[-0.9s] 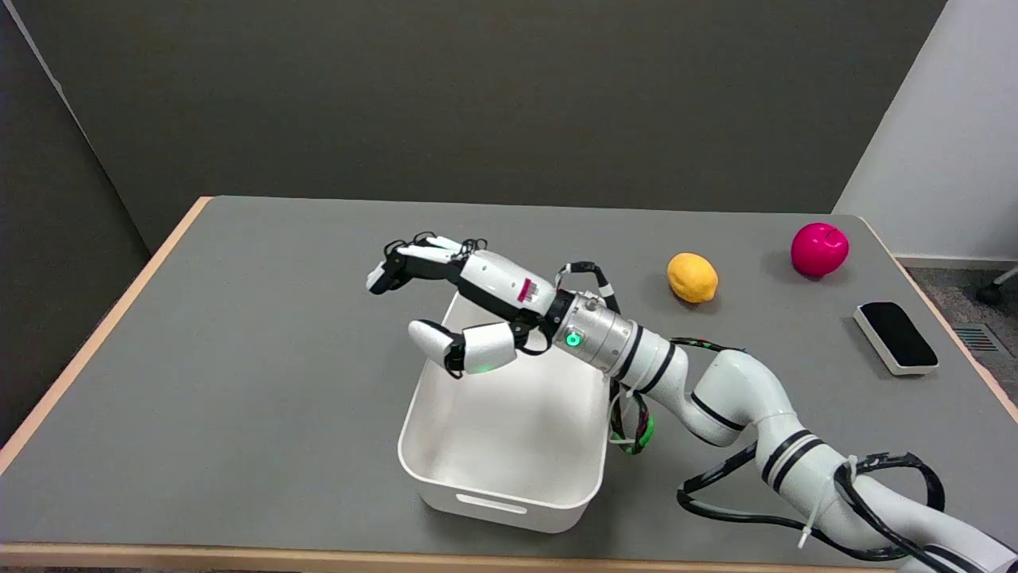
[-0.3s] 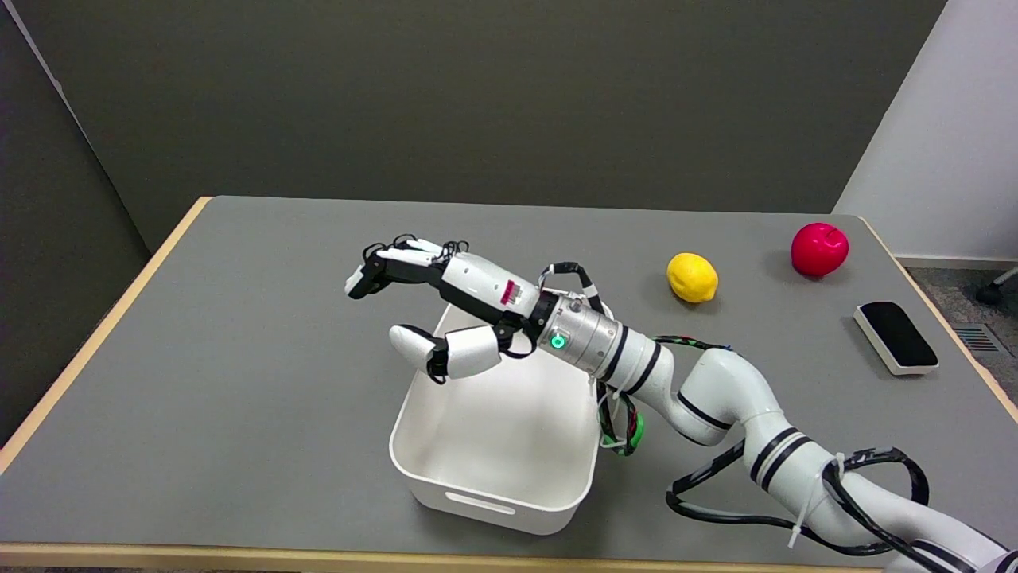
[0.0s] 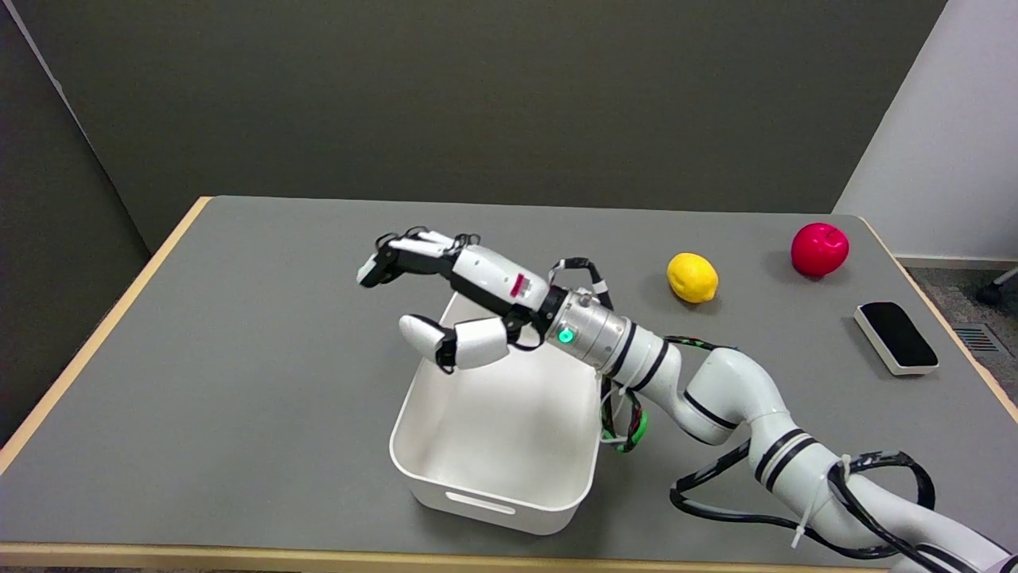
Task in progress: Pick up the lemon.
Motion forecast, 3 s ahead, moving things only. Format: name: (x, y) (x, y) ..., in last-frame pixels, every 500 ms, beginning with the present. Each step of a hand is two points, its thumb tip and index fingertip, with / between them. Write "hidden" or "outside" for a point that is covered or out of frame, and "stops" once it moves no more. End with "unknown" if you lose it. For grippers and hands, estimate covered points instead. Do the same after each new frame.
white robot hand: (402, 322)/(361, 282) (509, 259)/(482, 197) (657, 234)/(659, 175) (713, 255)/(738, 193) (715, 267)/(745, 209) (697, 273)/(727, 218) (677, 281)/(702, 230)

